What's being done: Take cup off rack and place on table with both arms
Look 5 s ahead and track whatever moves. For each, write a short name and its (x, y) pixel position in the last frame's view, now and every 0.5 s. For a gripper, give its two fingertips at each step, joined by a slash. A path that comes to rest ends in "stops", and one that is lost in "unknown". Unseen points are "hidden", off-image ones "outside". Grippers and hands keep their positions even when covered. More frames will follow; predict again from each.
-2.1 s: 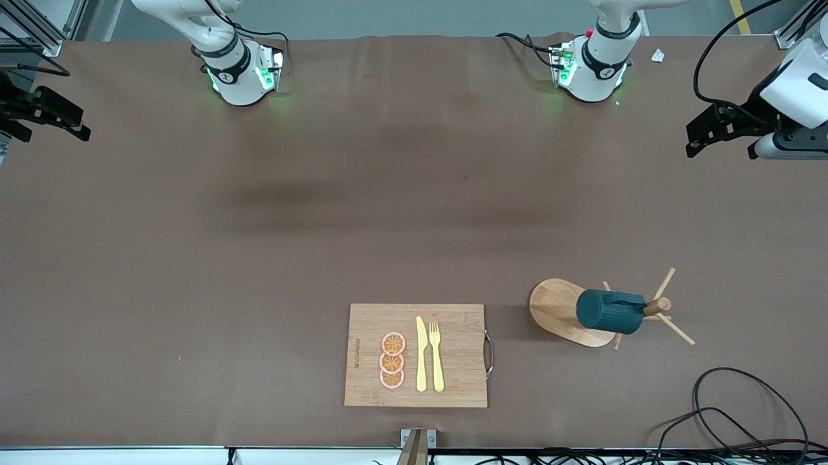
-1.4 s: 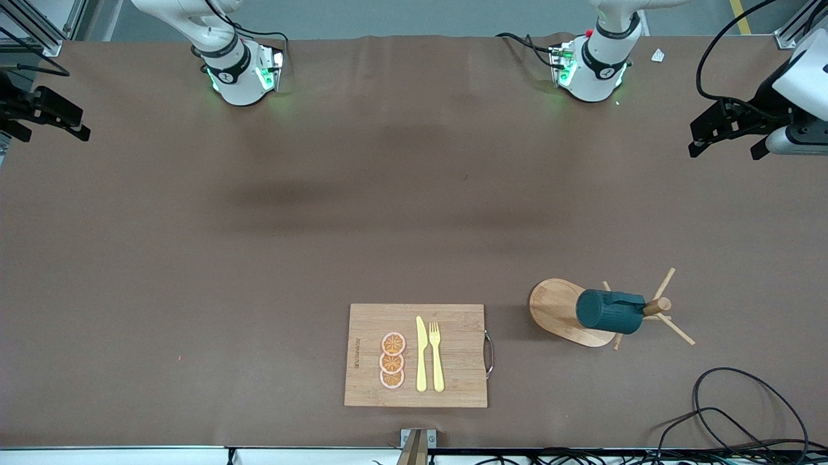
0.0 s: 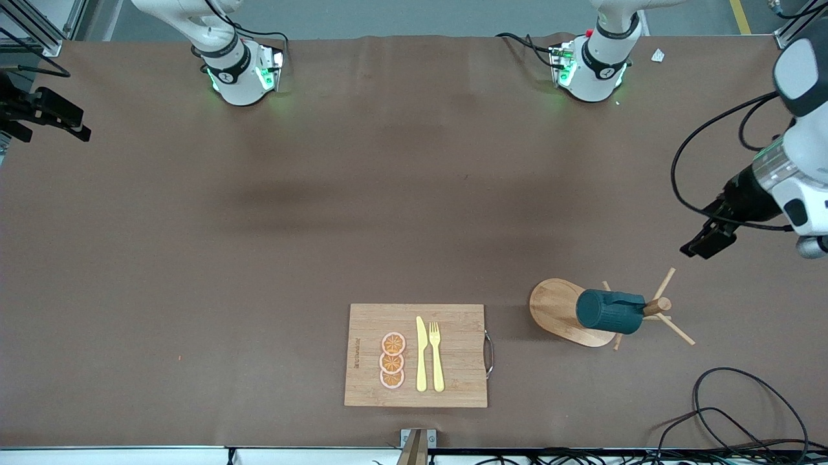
dark teal cup: (611, 311) (611, 311) (611, 311) (611, 311) (611, 311) (611, 311) (610, 311) (610, 311) (602, 311) (582, 306) (524, 285)
robot's left gripper: (686, 251)/(706, 216) (640, 301)/(636, 260) (626, 313)/(616, 271) (606, 318)/(598, 277) (613, 323)/(604, 281) (617, 326)/(607, 285) (612, 328)/(604, 287) (609, 331)/(601, 290) (607, 329)/(599, 295) (582, 327)/(576, 291) (520, 301)/(526, 268)

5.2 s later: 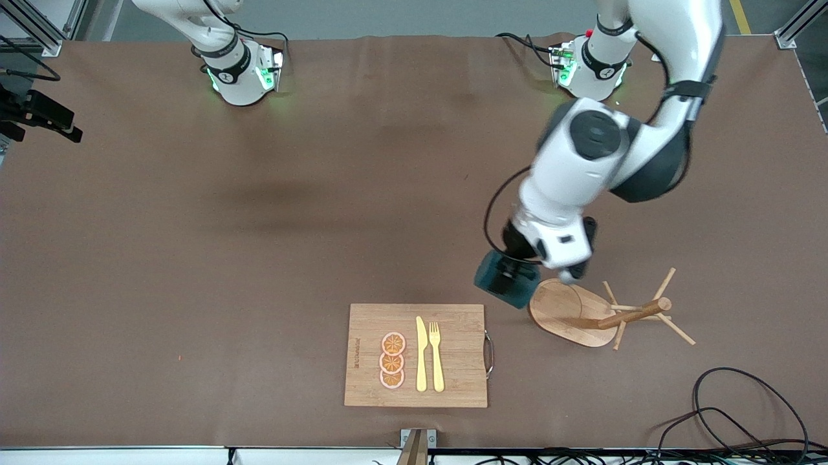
dark teal cup: (507, 279) (458, 263) (422, 251) (406, 246) (401, 244) stops
robot's left gripper: (493, 289)/(505, 259) (433, 267)/(457, 246) (397, 248)/(424, 236) (387, 246)/(416, 240) (386, 243)/(414, 239) (377, 215)/(409, 207) (376, 187)/(408, 171) (446, 221)/(478, 192) (560, 254)/(597, 223) (643, 252)/(688, 228) (694, 225)/(749, 214)
robot's right gripper: (25, 137)/(79, 137) (26, 136)/(79, 136) (26, 135)/(80, 136) (22, 131)/(76, 131) (14, 127)/(69, 128) (38, 162)/(89, 163) (71, 206)/(118, 207) (138, 230)/(181, 237) (248, 226)/(285, 236) (331, 221)/(365, 229) (359, 222)/(392, 230)

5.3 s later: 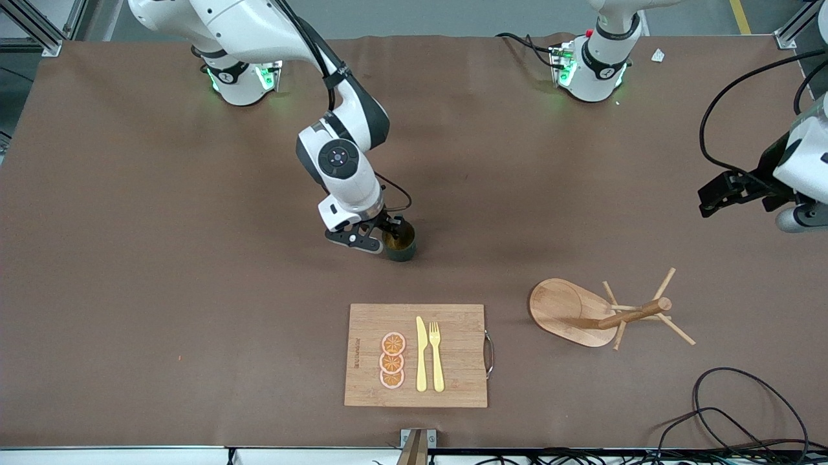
dark teal cup: (400, 240) (394, 243) (347, 247) (288, 252) (231, 252) (184, 253) stops
robot's left gripper: (705, 213)/(762, 207) (707, 177)/(765, 175) (705, 154)/(762, 153) (696, 150)/(752, 149) (685, 147)/(741, 147) (685, 147)/(742, 147) (686, 152)/(743, 152) (687, 154)/(745, 154) stops
robot's right gripper: (366, 227)/(396, 234) (378, 240)/(382, 240) (347, 255)/(348, 255) (278, 262)/(280, 261) (196, 265)/(197, 264) (169, 267)/(170, 265) (179, 266)/(179, 265) (180, 271)/(184, 261) (160, 280)/(179, 247) (140, 271)/(168, 242) (108, 248)/(147, 233)

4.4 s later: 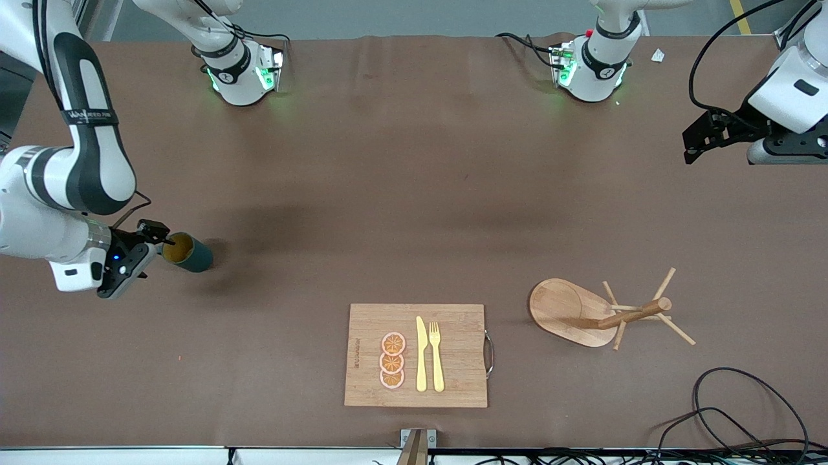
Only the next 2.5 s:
robot's right gripper: (144, 273)/(170, 243) (113, 253)/(151, 235) (79, 225)/(126, 223) (45, 200)/(97, 199) (44, 188)/(96, 187) (36, 162)/(88, 162)

